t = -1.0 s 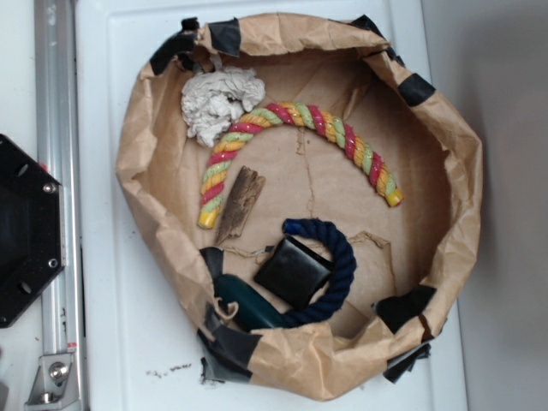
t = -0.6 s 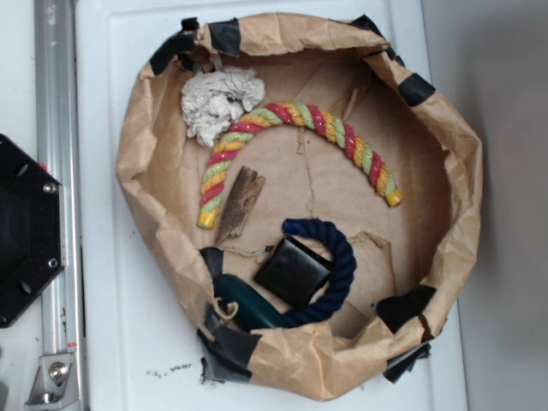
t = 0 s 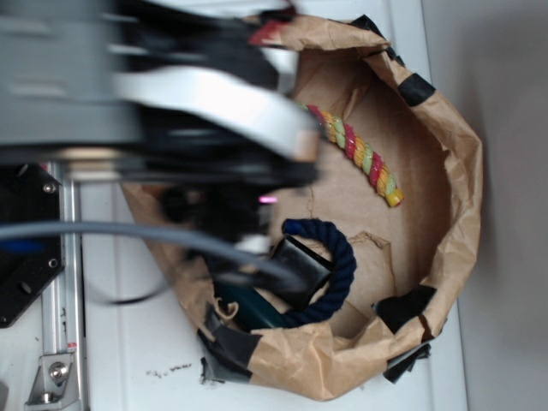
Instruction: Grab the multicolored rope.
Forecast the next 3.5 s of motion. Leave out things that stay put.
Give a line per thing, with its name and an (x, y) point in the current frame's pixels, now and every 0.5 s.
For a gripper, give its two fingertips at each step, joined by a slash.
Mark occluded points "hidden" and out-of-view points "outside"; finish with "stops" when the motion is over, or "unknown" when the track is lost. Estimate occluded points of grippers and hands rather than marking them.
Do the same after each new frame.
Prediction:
multicolored rope: (293, 144) (293, 144) (293, 144) (293, 144) (293, 144) (291, 147) hidden (289, 164)
black robot gripper: (231, 116)/(227, 193) (342, 121)/(336, 192) (361, 123)/(344, 185) (374, 120)/(346, 175) (372, 133)/(343, 176) (355, 153)/(343, 172) (364, 150)/(360, 173) (371, 158)/(366, 183)

